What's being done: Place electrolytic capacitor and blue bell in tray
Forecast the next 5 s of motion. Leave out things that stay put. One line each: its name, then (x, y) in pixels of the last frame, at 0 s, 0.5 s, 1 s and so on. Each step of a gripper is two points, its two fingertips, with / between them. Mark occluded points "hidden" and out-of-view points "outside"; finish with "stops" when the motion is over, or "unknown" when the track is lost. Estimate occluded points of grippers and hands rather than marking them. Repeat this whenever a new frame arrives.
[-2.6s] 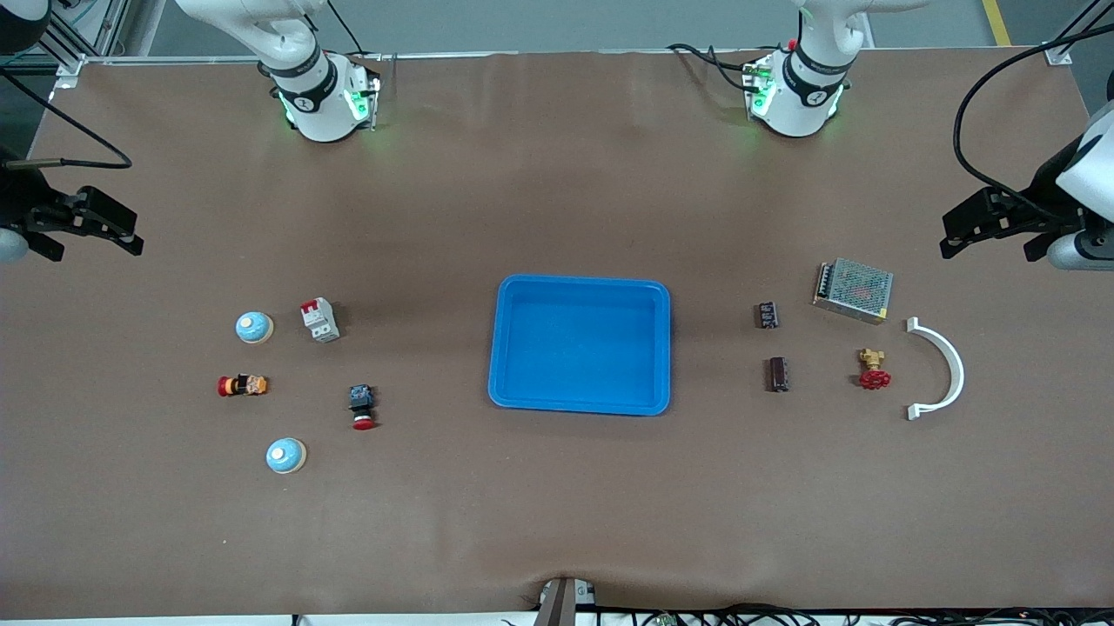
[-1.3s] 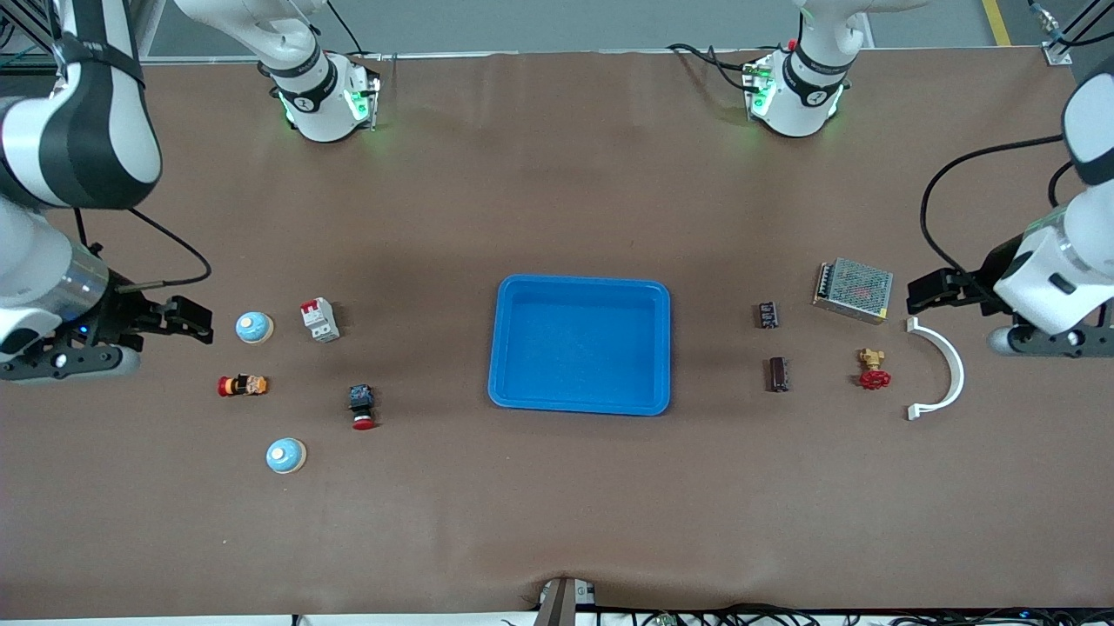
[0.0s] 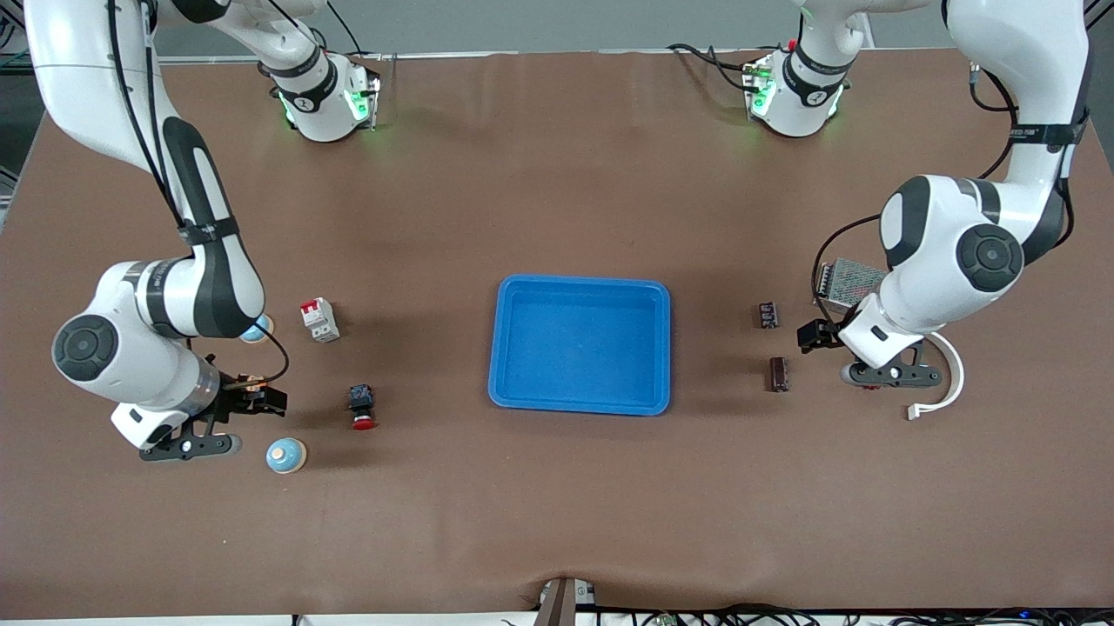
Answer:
dark brown electrolytic capacitor: (778, 374) (778, 374) (778, 374) (778, 374) (778, 374) (778, 374) (778, 374) (778, 374) (778, 374) (769, 375) (738, 379)
robot's left gripper: (806, 349)/(858, 351) (795, 346)/(844, 348) (769, 360)/(815, 361) (763, 365)/(809, 367) (761, 373)/(805, 375) (759, 375)/(804, 377) (763, 376)/(801, 378) (773, 378)/(788, 379) (775, 383)/(790, 382) (761, 381)/(774, 372) (723, 387)/(729, 373)
robot's right gripper: (228, 418)/(279, 412) (242, 434)/(292, 429) (249, 450)/(299, 443) (256, 457)/(305, 451) (254, 460)/(302, 454) (255, 463)/(303, 457) (257, 463)/(303, 457) (265, 464)/(298, 459) (270, 459)/(302, 454) (290, 454)/(325, 447) (358, 433)/(394, 429)

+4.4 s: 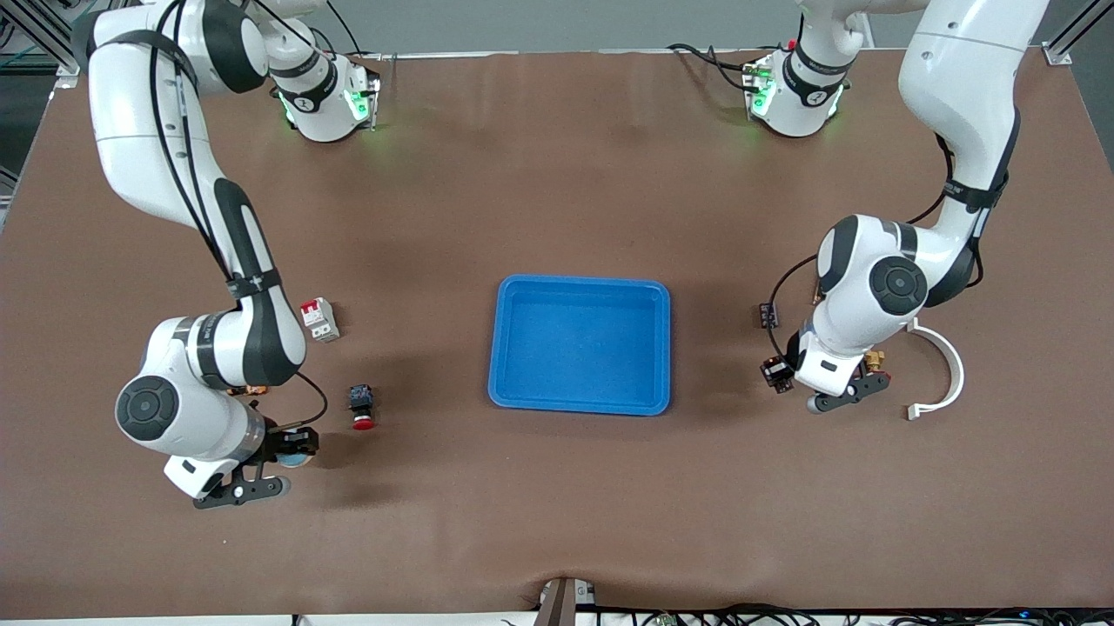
dark brown electrolytic capacitor: (778, 374) (747, 378) (715, 382) (685, 386) (669, 382) (652, 378) (641, 375) stops
robot's left gripper: (772, 382)/(785, 376) (729, 382)/(737, 369) (715, 397)/(717, 381) (679, 392)/(679, 376) (656, 382)/(657, 367) (647, 380)/(648, 365) (639, 379)/(641, 364) (634, 377)/(636, 363) (637, 380)/(639, 364) (636, 395)/(642, 352) (659, 396)/(669, 351)
robot's right gripper: (276, 456)/(310, 450) (336, 441)/(372, 436) (424, 397)/(460, 397) (485, 355)/(520, 357) (494, 340)/(528, 340) (514, 324)/(546, 325) (518, 311)/(550, 311) stops

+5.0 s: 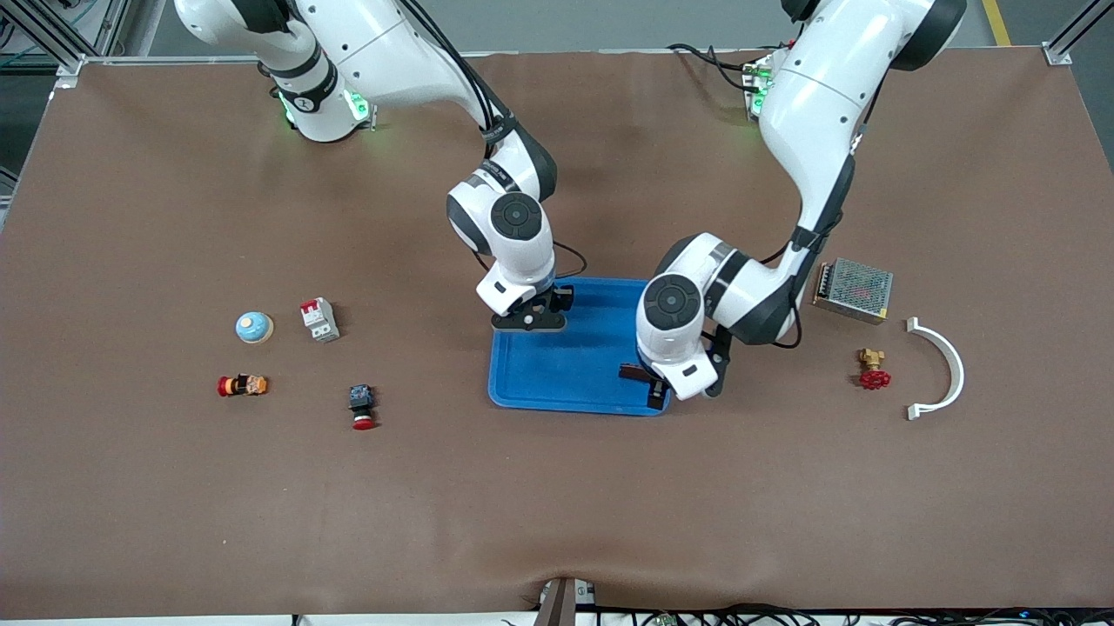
robot's left gripper: (658, 395)/(668, 351) (682, 400)/(704, 358) (714, 407)/(749, 373) (748, 419)/(790, 394) (758, 420)/(807, 406) (765, 424)/(816, 416) (773, 407)/(822, 401) (759, 354)/(807, 351) (748, 326)/(794, 326) (750, 318)/(795, 318) (752, 315)/(796, 314)
robot's right gripper: (524, 313)/(553, 313) (523, 314)/(555, 314) (519, 311)/(564, 311) (477, 265)/(532, 266) (345, 251)/(408, 244) (193, 267)/(256, 247) (115, 293)/(175, 268) (114, 316)/(169, 296) (145, 322)/(196, 305) (171, 327)/(218, 309) (189, 335)/(235, 317)

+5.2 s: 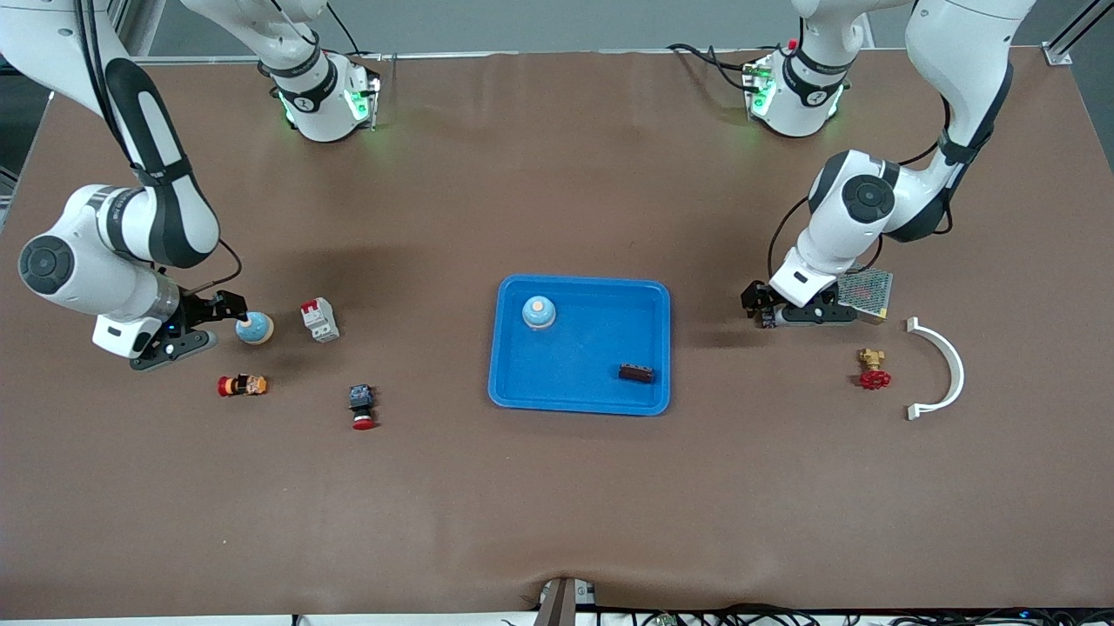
blue bell: (254, 327) (254, 327) (254, 327) (254, 327) (254, 327) (254, 327) (254, 327) (237, 331) (212, 341) (277, 355) (359, 349)
short black electrolytic capacitor: (768, 315) (768, 315) (768, 315) (768, 315) (768, 315) (768, 315) (768, 315) (766, 315) (763, 328) (753, 336) (707, 326)
robot's left gripper: (752, 314)/(796, 314) (750, 310)/(794, 312) (754, 310)/(798, 311) (758, 311)/(802, 312) (758, 313)/(800, 313) (750, 316)/(791, 316) (761, 318)/(777, 319) (763, 321)/(777, 317) (763, 340)/(773, 330) (751, 344)/(756, 328) (701, 333)/(702, 316)
robot's right gripper: (199, 335)/(243, 317) (211, 335)/(255, 317) (219, 338)/(262, 321) (225, 339)/(267, 322) (229, 341)/(270, 323) (230, 340)/(271, 323) (236, 339)/(267, 326) (226, 339)/(256, 326) (175, 352)/(211, 338) (260, 361)/(301, 353) (341, 351)/(379, 350)

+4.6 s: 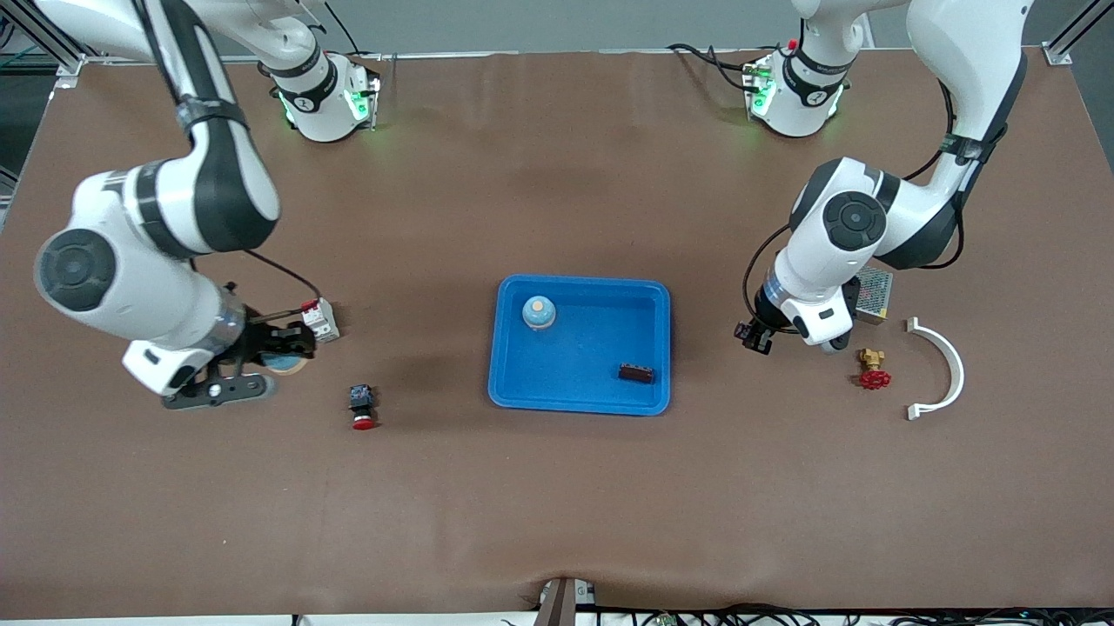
blue bell: (285, 356) (370, 348) (442, 344) (483, 347) (510, 348) (520, 350) (530, 352) stops
short black electrolytic capacitor: (752, 337) (700, 324) (662, 321) (651, 337) (644, 343) stops
robot's left gripper: (748, 344)/(753, 328) (692, 329)/(693, 313) (664, 327)/(664, 311) (650, 342)/(650, 326) (647, 348)/(647, 333) (646, 350)/(647, 334) (642, 347)/(642, 332) (641, 347)/(641, 332) (642, 349)/(642, 332) (641, 358)/(643, 321) (651, 360)/(653, 317)
robot's right gripper: (274, 358)/(315, 352) (350, 351)/(388, 351) (431, 340)/(467, 344) (474, 342)/(508, 348) (490, 350)/(524, 358) (508, 357)/(540, 365) (520, 355)/(551, 362) (520, 353)/(551, 360) (517, 352)/(553, 360) (516, 352)/(560, 362) (475, 318)/(526, 328)

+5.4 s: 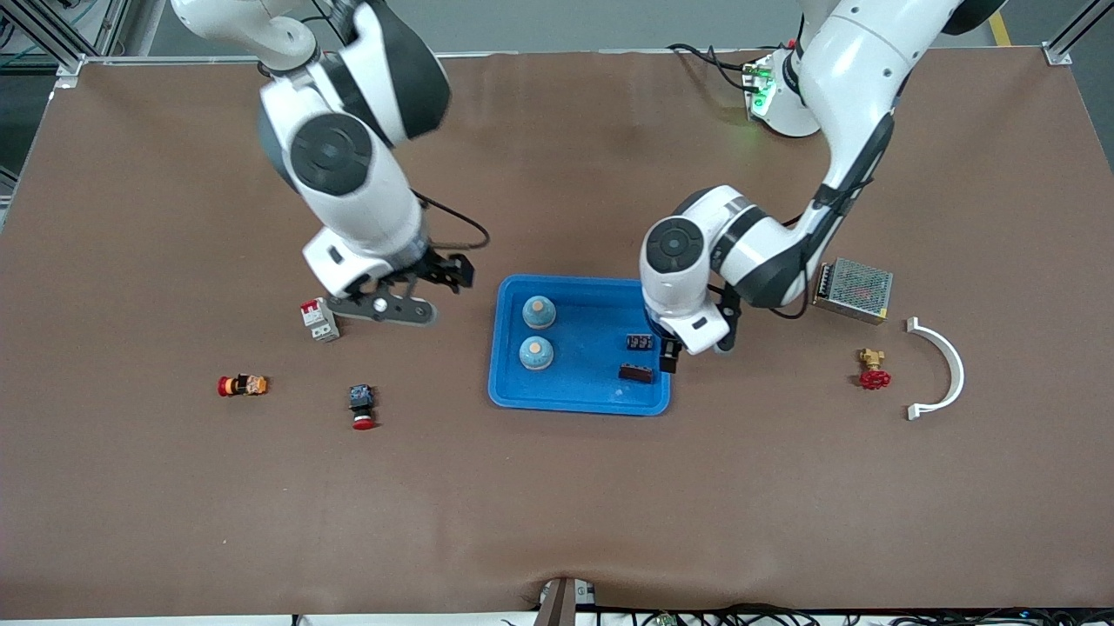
robot's left gripper: (671, 361)/(679, 316) (725, 373)/(743, 328) (791, 403)/(820, 364) (846, 430)/(876, 394) (855, 440)/(885, 404) (840, 441)/(876, 408) (858, 388)/(906, 360) (904, 312)/(959, 286) (917, 254)/(981, 239) (939, 200)/(1010, 190) (936, 178)/(1012, 178)
robot's right gripper: (395, 278)/(454, 285) (284, 228)/(348, 224) (202, 230)/(265, 222) (115, 239)/(178, 235) (103, 240)/(166, 236) (91, 241)/(156, 237) (94, 244)/(159, 241) (86, 244)/(152, 241) stops

